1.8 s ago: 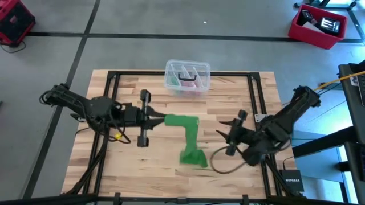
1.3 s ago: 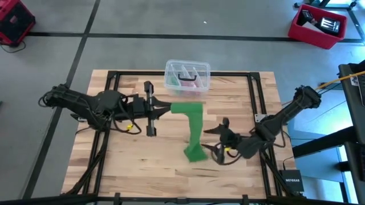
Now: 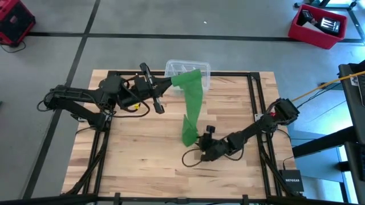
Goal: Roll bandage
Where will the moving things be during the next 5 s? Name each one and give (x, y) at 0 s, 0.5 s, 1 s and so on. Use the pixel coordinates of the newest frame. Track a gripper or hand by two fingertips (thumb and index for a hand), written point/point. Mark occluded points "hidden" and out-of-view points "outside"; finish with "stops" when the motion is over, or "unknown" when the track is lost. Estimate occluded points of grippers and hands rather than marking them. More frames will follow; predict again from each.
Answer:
green bandage: (191, 103) (186, 92) (183, 88) (186, 105) (189, 116) (192, 125) (192, 124) (196, 112) (201, 120) (206, 134) (210, 148)
robot's left gripper: (176, 79)/(176, 79) (176, 79)/(176, 79) (157, 61)/(157, 61) (167, 78)/(167, 78) (182, 100)/(182, 100) (183, 112)/(183, 112) (181, 110)/(181, 110) (180, 84)/(180, 84) (182, 88)/(182, 88) (181, 109)/(181, 109) (183, 133)/(183, 133)
robot's right gripper: (195, 142)/(197, 137) (192, 136)/(193, 133) (199, 141)/(200, 138) (208, 143)/(209, 135) (198, 123)/(201, 112) (191, 121)/(193, 113) (192, 121)/(192, 120) (198, 144)/(198, 144) (209, 159)/(209, 159) (213, 160)/(213, 159) (217, 145)/(217, 145)

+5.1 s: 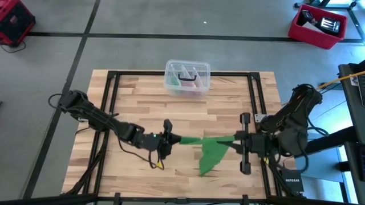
green bandage: (211, 150) (205, 144) (194, 154) (197, 146) (199, 139) (200, 134) (200, 132) (199, 134) (197, 136) stops
robot's left gripper: (182, 138)/(182, 138) (177, 165)/(177, 165) (174, 179)/(174, 179) (183, 160)/(183, 160) (186, 144)/(186, 145) (182, 140)/(182, 140) (181, 136)/(181, 136) (174, 127)/(174, 127) (174, 123)/(174, 123) (169, 123)/(169, 123) (170, 118)/(170, 118)
robot's right gripper: (217, 141)/(217, 141) (213, 115)/(213, 115) (201, 113)/(201, 113) (191, 126)/(191, 126) (194, 122)/(193, 116) (208, 112)/(211, 108) (212, 116)/(215, 111) (207, 107)/(211, 101) (203, 101)/(208, 97) (207, 122)/(210, 113) (189, 145)/(190, 135)

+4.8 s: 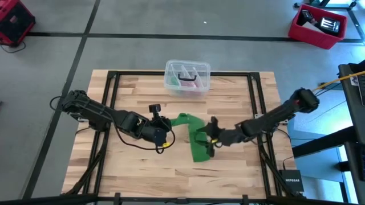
green bandage: (195, 136) (196, 134) (195, 136) (194, 138) (194, 138) (194, 138) (194, 143) (192, 144) (194, 141) (197, 137) (198, 138)
human hand: outside outside outside outside (41, 94)/(43, 99) (46, 68)/(48, 75) outside outside outside outside outside
robot's left gripper: (169, 120)/(169, 120) (171, 118)/(171, 118) (169, 128)/(169, 128) (169, 127)/(169, 128) (169, 127)/(169, 127) (169, 128)/(169, 128) (168, 138)/(168, 138) (170, 150)/(170, 150) (179, 127)/(179, 127) (184, 119)/(184, 120) (186, 124)/(186, 124)
robot's right gripper: (195, 140)/(197, 130) (184, 136)/(185, 126) (212, 115)/(215, 107) (195, 139)/(198, 130) (193, 131)/(198, 123) (194, 130)/(196, 127) (202, 121)/(202, 121) (210, 118)/(211, 115) (221, 125)/(222, 114) (206, 141)/(207, 129) (201, 131)/(205, 120)

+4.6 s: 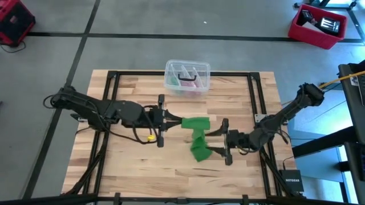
green bandage: (198, 137) (198, 138) (198, 138) (198, 136) (197, 138) (195, 139) (195, 138) (192, 134) (181, 119) (177, 110) (181, 111)
robot's left gripper: (185, 121)/(185, 121) (186, 125)/(186, 125) (186, 124)/(186, 124) (186, 120)/(186, 121) (186, 125)/(186, 125) (179, 149)/(179, 150) (167, 172)/(167, 172) (175, 119)/(175, 119) (165, 107)/(165, 107) (157, 97)/(157, 98) (164, 96)/(164, 96)
robot's right gripper: (205, 146)/(205, 135) (201, 127)/(206, 117) (202, 137)/(204, 126) (196, 141)/(199, 130) (189, 129)/(194, 119) (194, 119)/(194, 118) (191, 115)/(191, 115) (189, 123)/(192, 116) (194, 131)/(197, 119) (208, 139)/(210, 127) (208, 132)/(212, 121)

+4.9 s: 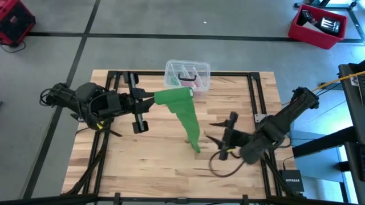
green bandage: (181, 110) (182, 113) (184, 116) (184, 118) (184, 119) (185, 122) (186, 122) (189, 121) (180, 130) (168, 138) (169, 139)
robot's left gripper: (163, 95)/(163, 95) (169, 101)/(169, 101) (170, 101)/(170, 102) (170, 101)/(170, 102) (171, 103)/(171, 103) (171, 110)/(171, 110) (171, 110)/(171, 110) (174, 91)/(174, 91) (162, 115)/(162, 115) (134, 137)/(134, 137) (129, 140)/(129, 140)
robot's right gripper: (206, 136)/(210, 125) (197, 134)/(200, 123) (208, 135)/(211, 125) (204, 140)/(207, 130) (194, 136)/(197, 125) (183, 128)/(186, 118) (182, 130)/(182, 129) (192, 152)/(192, 152) (197, 144)/(197, 143) (199, 139)/(199, 139) (216, 123)/(216, 123)

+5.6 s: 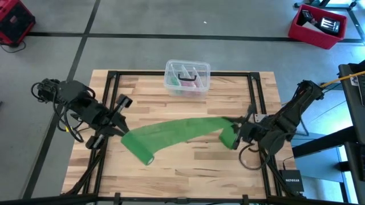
green bandage: (174, 136) (181, 114) (186, 111) (191, 122) (196, 133) (204, 139) (208, 125) (202, 118) (185, 140) (184, 136) (184, 132)
robot's left gripper: (132, 139)/(131, 139) (151, 100)/(151, 100) (156, 80)/(156, 80) (163, 75)/(163, 75) (168, 87)/(168, 87) (174, 107)/(174, 107) (177, 133)/(177, 133) (174, 148)/(174, 148) (165, 172)/(165, 173) (158, 160)/(158, 160) (169, 127)/(169, 127)
robot's right gripper: (222, 118)/(222, 117) (207, 139)/(207, 139) (204, 151)/(204, 151) (204, 159)/(204, 159) (204, 167)/(204, 167) (208, 142)/(208, 141) (211, 106)/(211, 106) (210, 88)/(210, 88) (191, 96)/(191, 96) (180, 121)/(180, 121) (179, 126)/(179, 123)

